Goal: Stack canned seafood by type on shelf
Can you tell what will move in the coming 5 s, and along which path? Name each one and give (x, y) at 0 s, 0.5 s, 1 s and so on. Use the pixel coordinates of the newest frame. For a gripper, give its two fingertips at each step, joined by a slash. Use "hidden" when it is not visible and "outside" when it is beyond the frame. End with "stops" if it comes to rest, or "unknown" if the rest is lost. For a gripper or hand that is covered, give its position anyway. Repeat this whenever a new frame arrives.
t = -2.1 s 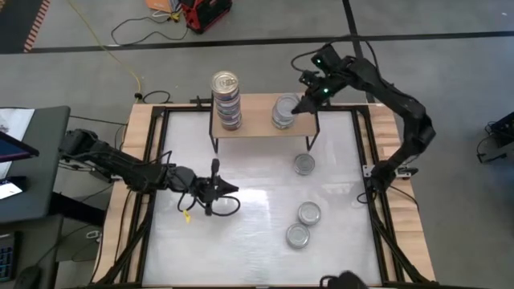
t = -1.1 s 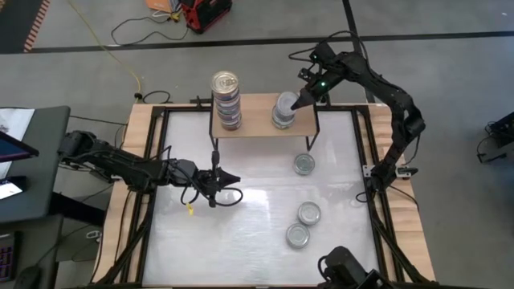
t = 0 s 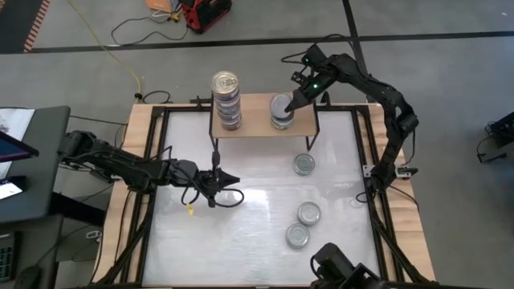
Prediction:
robot's left gripper: (240, 180)/(240, 180) (240, 180)/(240, 180) (240, 178)/(240, 178) (240, 178)/(240, 178) (240, 178)/(240, 178) (240, 178)/(240, 178) (240, 177)/(240, 177) (240, 177)/(240, 177) (239, 193)/(238, 193) (240, 183)/(241, 189) (239, 193)/(239, 197)
robot's right gripper: (285, 113)/(288, 112) (289, 113)/(292, 113) (289, 113)/(293, 114) (290, 114)/(294, 114) (291, 116)/(296, 115) (298, 117)/(304, 115) (305, 135)/(312, 128) (301, 176)/(307, 164) (293, 226)/(295, 210) (295, 242)/(298, 226) (304, 248)/(309, 232)

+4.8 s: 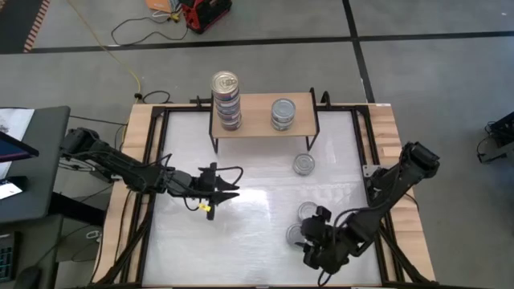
robot's left gripper: (240, 189)/(240, 194) (238, 192)/(238, 197) (239, 189)/(239, 194) (239, 187)/(240, 193) (240, 186)/(240, 191) (249, 192)/(248, 197) (247, 207)/(246, 211) (261, 202)/(261, 207) (268, 202)/(267, 207) (271, 205)/(270, 210) (266, 198)/(264, 203)
robot's right gripper: (297, 244)/(301, 228) (312, 255)/(317, 239) (306, 247)/(311, 232) (284, 239)/(287, 224) (276, 223)/(280, 207) (287, 216)/(295, 202) (294, 230)/(302, 216) (315, 214)/(324, 202) (317, 211)/(324, 201) (313, 209)/(318, 199) (327, 213)/(332, 203)

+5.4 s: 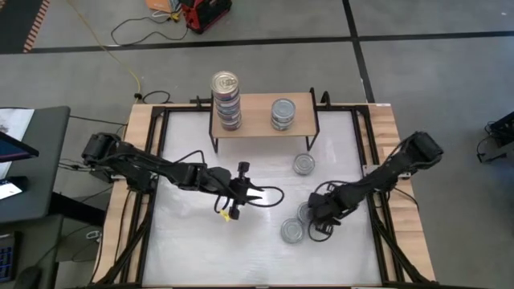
silver seafood can: (308, 214) (280, 200) (261, 195) (248, 195) (246, 197) (247, 198) (248, 197) (248, 191) (246, 178) (246, 169) (248, 169)
robot's left gripper: (263, 192)/(262, 197) (241, 186)/(240, 191) (232, 187)/(232, 191) (237, 184)/(238, 189) (240, 186)/(242, 190) (240, 190)/(240, 190) (238, 189)/(238, 189) (236, 186)/(236, 186) (236, 186)/(236, 187) (238, 187)/(238, 188) (242, 166)/(250, 178)
robot's right gripper: (321, 217)/(324, 206) (289, 209)/(291, 197) (262, 200)/(261, 188) (264, 190)/(265, 179) (276, 190)/(277, 178) (271, 208)/(270, 195) (256, 215)/(252, 203) (256, 207)/(249, 191) (253, 197)/(247, 180) (264, 190)/(261, 173) (271, 191)/(269, 173)

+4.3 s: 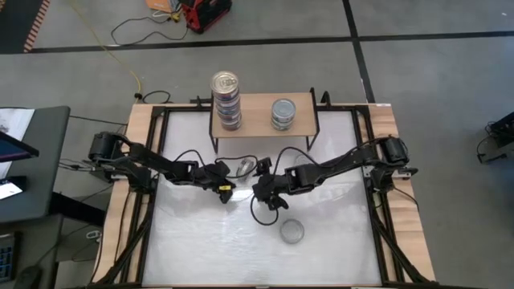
silver seafood can: (246, 169) (248, 169) (249, 168) (253, 171) (265, 169) (276, 160) (278, 161) (277, 161) (277, 161) (280, 157) (288, 140)
robot's left gripper: (235, 187)/(235, 187) (241, 177)/(245, 186) (242, 159)/(253, 169) (253, 168)/(257, 172) (267, 169)/(269, 174) (281, 159)/(282, 164) (282, 158)/(283, 164) (283, 159)/(283, 165) (283, 160)/(283, 167) (282, 152)/(283, 165) (270, 141)/(276, 158)
robot's right gripper: (257, 190)/(253, 174) (272, 186)/(270, 169) (272, 199)/(270, 181) (284, 196)/(282, 178) (303, 186)/(304, 165) (311, 162)/(313, 143) (292, 165)/(292, 147) (282, 165)/(282, 147) (280, 162)/(279, 152) (283, 159)/(282, 150) (288, 137)/(289, 129)

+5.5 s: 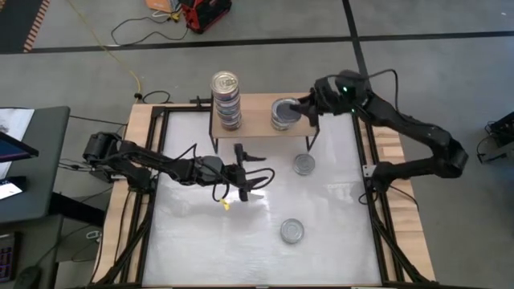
robot's left gripper: (266, 160)/(268, 176) (264, 159)/(266, 176) (264, 159)/(266, 175) (264, 159)/(266, 175) (264, 159)/(266, 176) (263, 160)/(266, 176) (269, 173)/(269, 189) (271, 194)/(271, 210) (269, 204)/(271, 219) (283, 216)/(287, 231) (284, 213)/(289, 223)
robot's right gripper: (289, 107)/(292, 103) (284, 100)/(286, 98) (287, 98)/(290, 97) (288, 99)/(291, 98) (287, 101)/(291, 100) (291, 99)/(295, 98) (304, 118)/(309, 110) (311, 160)/(315, 148) (307, 184)/(311, 168) (314, 202)/(315, 187) (315, 218)/(315, 202)

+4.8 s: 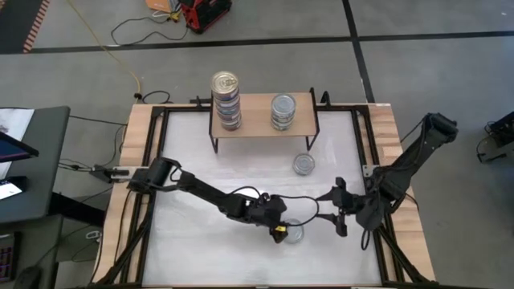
silver seafood can: (292, 231) (292, 231) (292, 231) (291, 230) (290, 226) (289, 220) (286, 206) (284, 195) (286, 195) (288, 195) (290, 197)
robot's left gripper: (284, 212)/(290, 225) (284, 219)/(287, 225) (286, 219)/(289, 225) (284, 219)/(285, 220) (283, 214)/(283, 214) (281, 209)/(281, 209) (278, 201)/(278, 201) (277, 201)/(277, 201) (271, 190)/(271, 191) (286, 191)/(285, 206) (295, 190)/(289, 205)
robot's right gripper: (315, 216)/(316, 199) (315, 218)/(315, 202) (322, 224)/(321, 208) (320, 232)/(318, 215) (302, 242)/(297, 225) (297, 236)/(289, 216) (296, 226)/(288, 207) (297, 219)/(290, 200) (305, 222)/(301, 202) (317, 234)/(316, 212) (323, 243)/(323, 221)

